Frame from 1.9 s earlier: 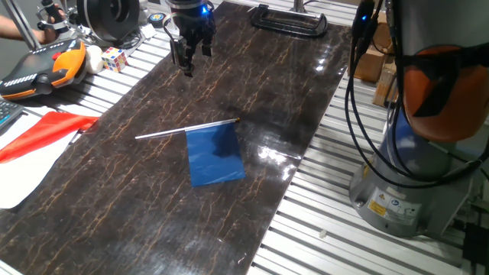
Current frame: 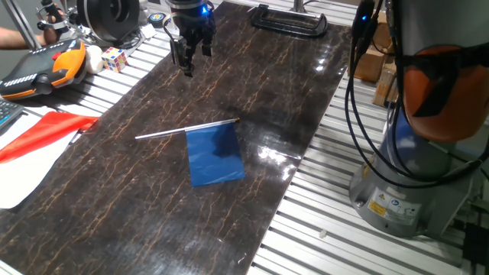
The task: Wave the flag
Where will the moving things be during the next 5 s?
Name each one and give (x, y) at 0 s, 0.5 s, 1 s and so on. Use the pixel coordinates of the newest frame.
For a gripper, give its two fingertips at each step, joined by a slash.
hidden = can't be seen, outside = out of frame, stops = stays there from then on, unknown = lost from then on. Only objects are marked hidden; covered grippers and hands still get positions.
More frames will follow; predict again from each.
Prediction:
gripper: (190, 76)/(208, 56) (190, 76)/(208, 56) (190, 76)/(208, 56) (193, 76)/(206, 60) (199, 73)/(203, 66) (201, 69)/(201, 69) (201, 70)/(201, 70) (201, 70)/(201, 70) (201, 70)/(201, 70) (200, 70)/(200, 70) (190, 80)/(192, 78)

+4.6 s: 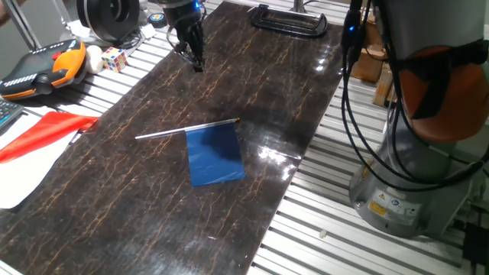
gripper: (200, 70)/(200, 70) (185, 85)/(188, 81) (168, 100)/(172, 94) (170, 115)/(174, 107) (173, 124)/(176, 115) (170, 126)/(174, 117) (169, 130)/(172, 122) (170, 132)/(172, 124) (170, 135)/(172, 128) stops

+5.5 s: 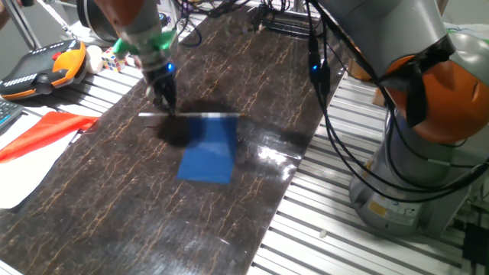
blue flag with white pole: (206, 144) (219, 128) (222, 126) (222, 126) (222, 125) (235, 95) (244, 68) (244, 55) (241, 69) (237, 88) (234, 83)
gripper: (173, 117)/(173, 117) (182, 100)/(182, 100) (186, 93)/(186, 93) (186, 93)/(186, 93) (187, 92)/(187, 92) (200, 71)/(200, 71) (202, 43)/(202, 42) (203, 25)/(203, 25) (199, 44)/(199, 43) (197, 52)/(197, 52) (199, 50)/(199, 49)

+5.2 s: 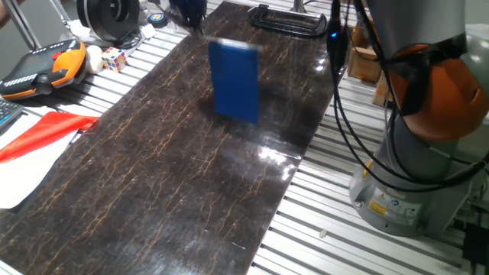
blue flag with white pole: (233, 78) (247, 60) (252, 52) (252, 70) (245, 88) (239, 100) (234, 101) (226, 104) (220, 102) (225, 93) (236, 82)
gripper: (199, 40)/(199, 40) (206, 28)/(206, 27) (208, 25)/(208, 24) (208, 38)/(208, 37) (205, 56)/(205, 56) (203, 58)/(204, 58) (203, 58)/(203, 58) (202, 59)/(202, 59) (201, 56)/(201, 56) (201, 48)/(202, 47) (203, 41)/(203, 40)

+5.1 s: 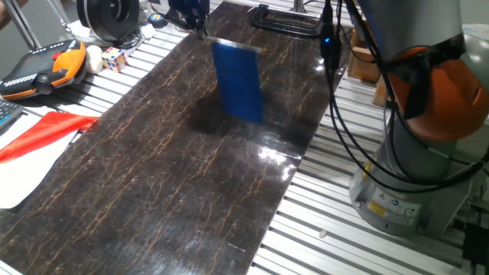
blue flag with white pole: (238, 79) (249, 66) (259, 52) (266, 44) (255, 59) (242, 78) (235, 88) (226, 90) (211, 99) (196, 107) (200, 129)
gripper: (203, 38)/(204, 38) (206, 30)/(207, 30) (214, 20)/(214, 19) (223, 15)/(223, 15) (213, 25)/(213, 24) (204, 41)/(205, 40) (201, 46)/(202, 46) (199, 48)/(199, 48) (190, 55)/(190, 55) (187, 58)/(187, 58) (184, 57)/(189, 57)

